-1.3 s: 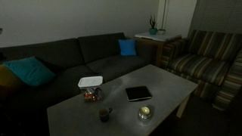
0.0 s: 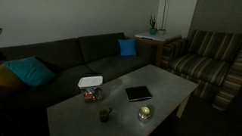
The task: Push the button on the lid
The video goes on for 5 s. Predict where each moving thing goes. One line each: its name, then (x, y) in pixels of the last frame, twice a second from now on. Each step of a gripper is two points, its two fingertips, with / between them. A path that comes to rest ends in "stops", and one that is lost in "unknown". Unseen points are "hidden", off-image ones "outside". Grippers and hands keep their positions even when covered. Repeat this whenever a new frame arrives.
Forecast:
gripper: outside outside outside (92, 1)/(71, 1) (80, 28)/(60, 25) (83, 27)/(63, 25) (82, 38)/(65, 36) (80, 44)/(64, 42) (79, 49)/(63, 49) (86, 65)/(71, 65) (88, 72)/(81, 72)

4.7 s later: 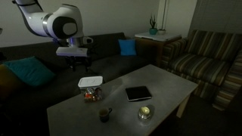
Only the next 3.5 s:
gripper: (88, 71)/(76, 70) (88, 73)/(84, 73) (88, 73)/(86, 73) (93, 78)/(92, 78) (94, 78)/(94, 78) (94, 78)/(94, 78) (92, 78)/(92, 78) (92, 79)/(92, 79)

